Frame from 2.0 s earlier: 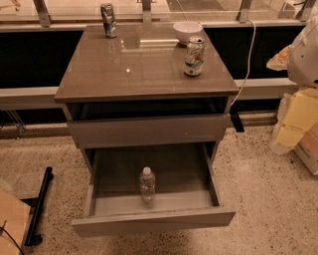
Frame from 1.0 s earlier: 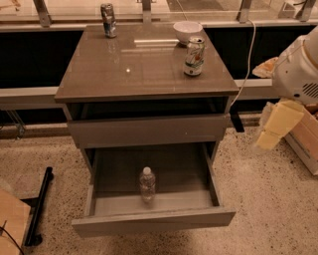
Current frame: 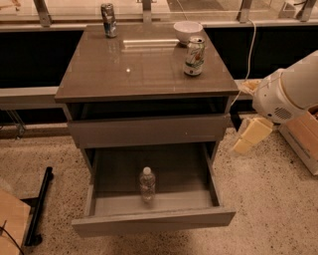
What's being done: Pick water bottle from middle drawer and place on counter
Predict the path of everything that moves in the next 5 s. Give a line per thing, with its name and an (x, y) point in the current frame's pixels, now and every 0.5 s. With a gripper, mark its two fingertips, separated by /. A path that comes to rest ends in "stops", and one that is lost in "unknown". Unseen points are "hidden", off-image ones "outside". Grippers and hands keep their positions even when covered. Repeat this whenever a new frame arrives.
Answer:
robot gripper with yellow fingers: (234, 153)/(239, 87) (218, 163)/(226, 101) (201, 176)/(213, 122) (190, 179)/(204, 128) (179, 183)/(194, 135) (170, 186)/(187, 142) (165, 189)/(183, 148) (156, 191)/(175, 152) (146, 191)/(166, 155) (139, 192)/(159, 160) (133, 195)/(153, 166)

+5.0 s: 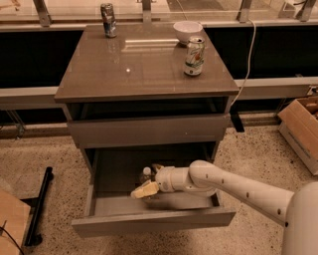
clear plastic water bottle: (148, 185) (147, 186) (147, 186) (158, 177) (179, 164) (197, 140) (212, 100) (222, 67) (218, 51) (206, 45) (195, 39)
robot gripper with yellow fingers: (133, 195)/(153, 166) (132, 191)/(146, 171) (133, 187)/(144, 173) (146, 176)/(156, 163) (165, 165)/(176, 149) (182, 144)/(192, 123) (195, 108)/(203, 83) (204, 76)/(213, 46) (199, 59)/(210, 30) (188, 50)/(200, 23) (177, 41)/(189, 16)

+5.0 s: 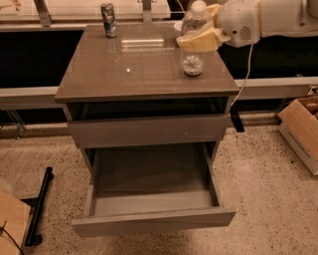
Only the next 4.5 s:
clear plastic water bottle: (195, 39) (180, 38) (165, 38) (155, 38) (152, 41) (150, 44) (151, 47) (153, 50) stops
robot gripper with yellow fingers: (177, 41)/(189, 16) (164, 38)/(175, 18) (150, 37)/(161, 19) (139, 36)/(151, 20) (136, 38)/(148, 23) (135, 40)/(147, 26) (137, 42)/(148, 29) (139, 47)/(151, 31) (136, 52)/(152, 28) (134, 55)/(154, 25)

